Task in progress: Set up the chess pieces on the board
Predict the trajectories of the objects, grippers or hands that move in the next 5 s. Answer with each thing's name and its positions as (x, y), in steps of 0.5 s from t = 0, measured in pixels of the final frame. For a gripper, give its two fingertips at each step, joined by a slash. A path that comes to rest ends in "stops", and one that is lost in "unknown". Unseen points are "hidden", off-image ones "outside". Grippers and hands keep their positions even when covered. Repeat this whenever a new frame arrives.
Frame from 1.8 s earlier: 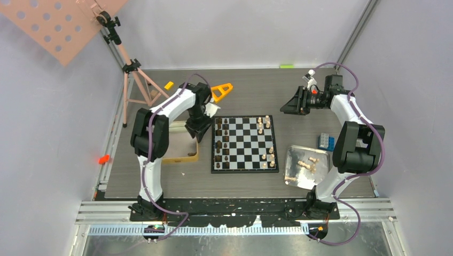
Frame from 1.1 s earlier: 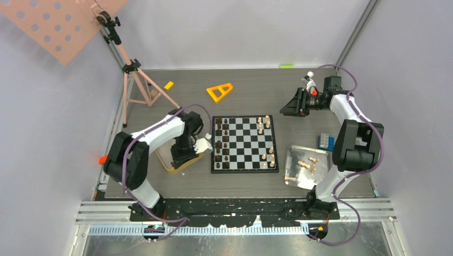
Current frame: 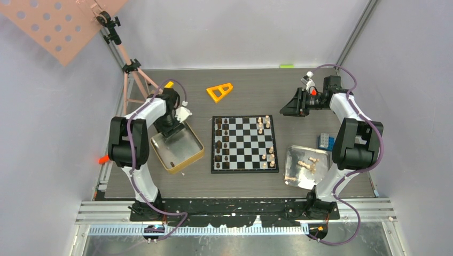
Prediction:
yellow metal tin: (177, 147) (178, 147) (180, 153) (181, 156) (180, 156) (180, 156) (179, 152) (177, 146) stops
dark brown chess piece: (172, 164) (172, 164) (168, 166) (165, 166) (165, 166) (165, 166) (163, 156) (160, 142) (163, 138) stops
robot's left gripper: (159, 132)/(166, 141) (168, 131)/(169, 133) (182, 132)/(182, 133) (186, 135)/(186, 137) (169, 122)/(174, 132) (161, 141)/(169, 147) (166, 140)/(167, 140) (173, 126)/(173, 127) (182, 124)/(182, 125) (179, 119)/(181, 127) (168, 131)/(171, 137)

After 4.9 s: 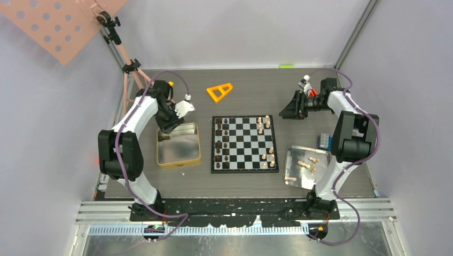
dark brown chess piece: (163, 138) (163, 138) (163, 139) (164, 140) (177, 133) (205, 122) (230, 120) (248, 133) (251, 149) stops
robot's left gripper: (167, 126)/(170, 133) (168, 134)/(170, 139) (166, 137)/(169, 142) (168, 139)/(168, 140) (182, 130)/(182, 131) (208, 119)/(209, 119) (232, 113)/(232, 114) (252, 130)/(252, 131) (255, 145)/(255, 146) (253, 147)/(252, 151) (252, 144)/(251, 150)
robot's right gripper: (280, 114)/(283, 117) (280, 114)/(283, 117) (280, 115)/(283, 117) (280, 115)/(283, 117) (280, 115)/(283, 117) (270, 114)/(274, 115) (245, 115)/(248, 114) (266, 114)/(271, 112) (270, 121)/(274, 120) stops

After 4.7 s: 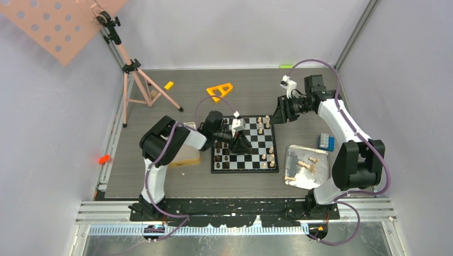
dark brown chess piece: (249, 151) (249, 151) (247, 150) (227, 128) (215, 132) (217, 135) (218, 138) stops
robot's left gripper: (252, 147)/(251, 151) (252, 146)/(252, 150) (251, 147)/(251, 150) (229, 122)/(230, 124) (218, 127)/(219, 129) (219, 129)/(219, 131) (219, 132)/(219, 134) stops

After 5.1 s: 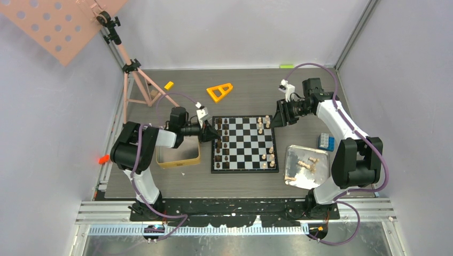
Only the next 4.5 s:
robot's left gripper: (220, 134)/(220, 136) (219, 134)/(220, 136) (219, 133)/(220, 136) (218, 134)/(220, 138) (216, 133)/(218, 138) (210, 124)/(212, 129) (176, 101)/(190, 112) (146, 101)/(169, 106) (145, 112)/(167, 117) (146, 117)/(168, 121)
robot's right gripper: (270, 126)/(275, 125) (270, 127)/(274, 125) (270, 127)/(274, 125) (270, 127)/(274, 125) (270, 127)/(274, 125) (271, 126)/(276, 124) (287, 106)/(302, 104) (303, 101)/(325, 101) (298, 121)/(320, 121) (300, 120)/(321, 120)

